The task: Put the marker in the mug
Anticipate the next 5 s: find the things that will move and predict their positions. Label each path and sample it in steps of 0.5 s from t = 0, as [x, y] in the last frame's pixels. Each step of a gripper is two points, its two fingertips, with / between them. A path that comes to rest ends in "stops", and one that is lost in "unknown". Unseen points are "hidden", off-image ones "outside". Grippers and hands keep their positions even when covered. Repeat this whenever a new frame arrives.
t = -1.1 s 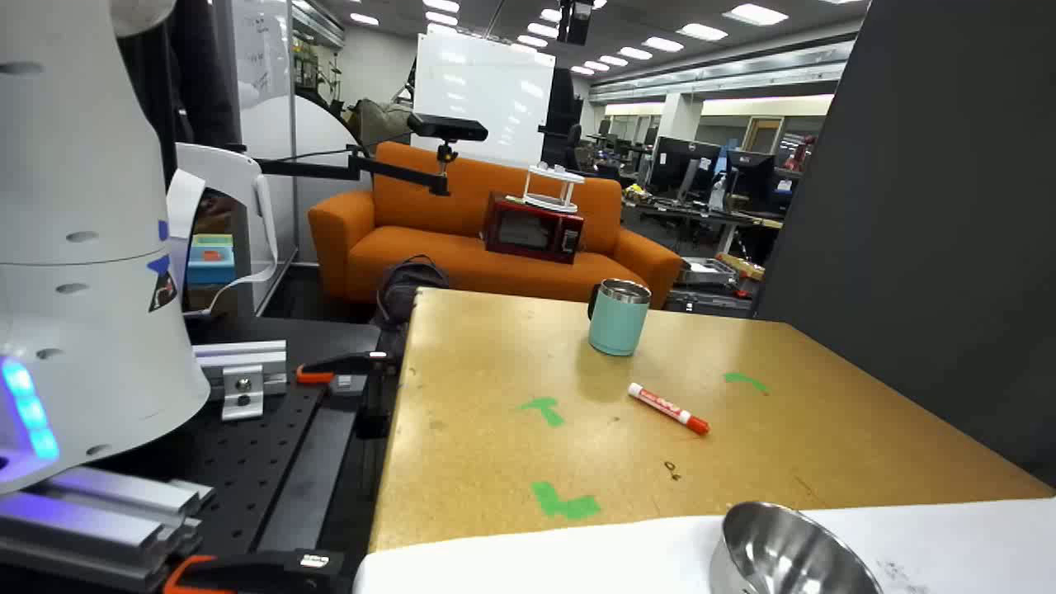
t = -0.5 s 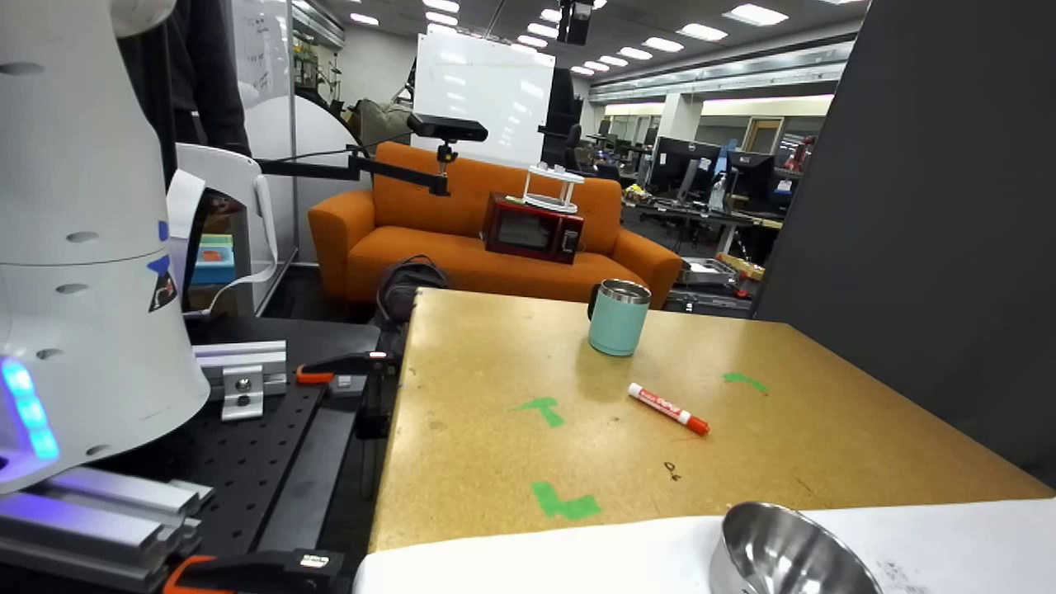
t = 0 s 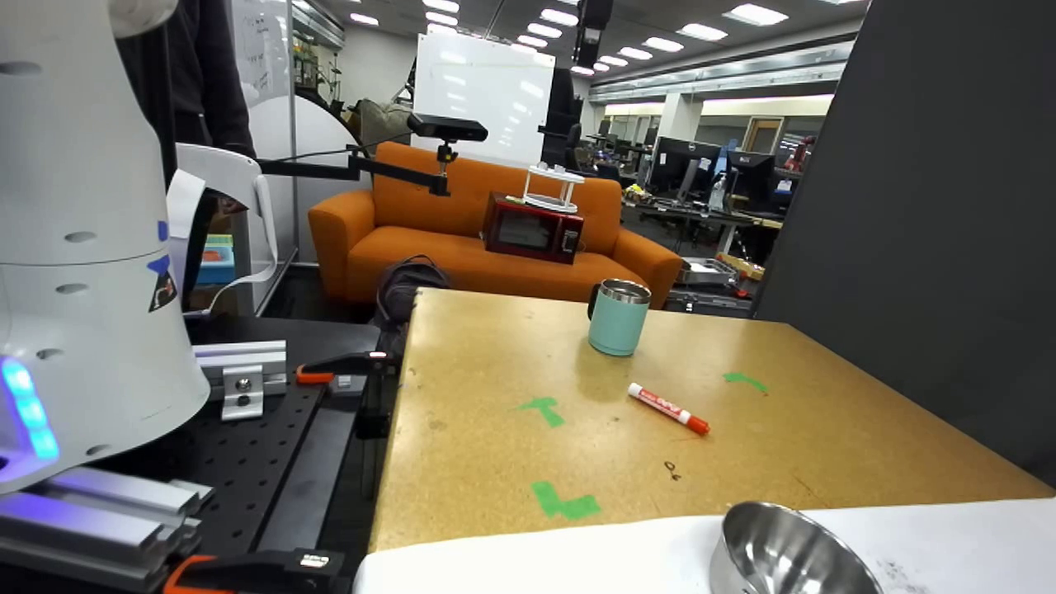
red and white marker: [668, 409] [668, 409] [668, 409] [668, 409] [668, 409] [668, 409] [668, 409] [668, 409] [668, 409] [671, 407] [674, 351]
gripper: [590, 65]/[582, 61] [659, 142]/[667, 130] [687, 237]/[710, 227] [676, 307]/[704, 295] [660, 351]/[684, 330] [661, 353]/[683, 331] [657, 376]/[680, 354] [672, 412]/[698, 384] [687, 433]/[707, 413] [697, 429]/[704, 423] [697, 380]/[703, 377]

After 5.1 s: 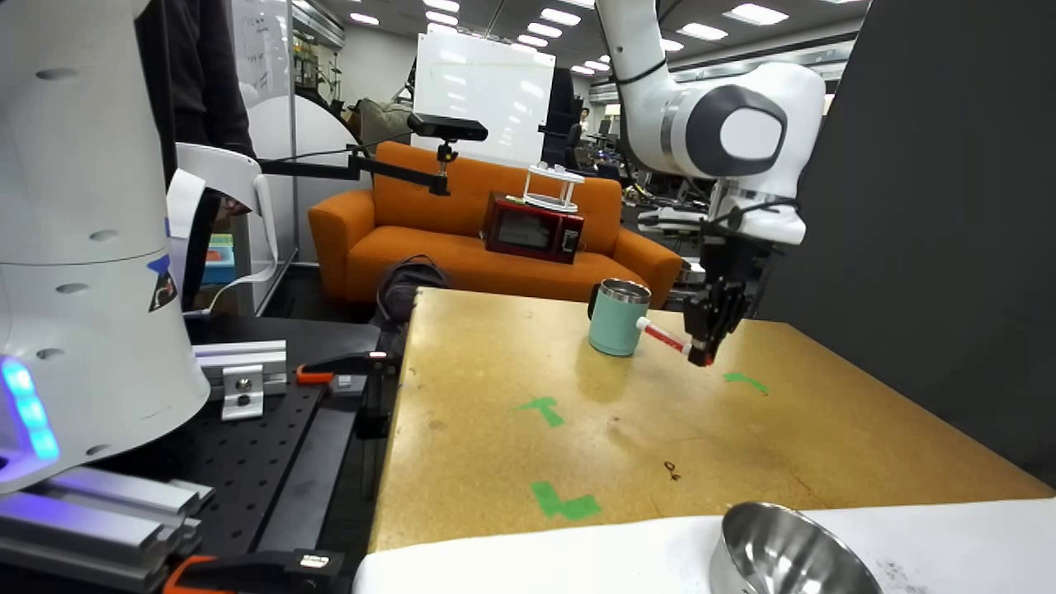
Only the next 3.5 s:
red and white marker: [675, 342] [680, 275] [669, 267] [658, 266] [648, 290] [645, 293] [629, 300] [624, 313]
gripper: [698, 365]/[705, 363] [705, 287]/[711, 285] [688, 272]/[695, 269] [678, 268]/[684, 264] [668, 291]/[674, 287] [674, 293]/[681, 285] [651, 299]/[673, 280] [626, 311]/[653, 295]

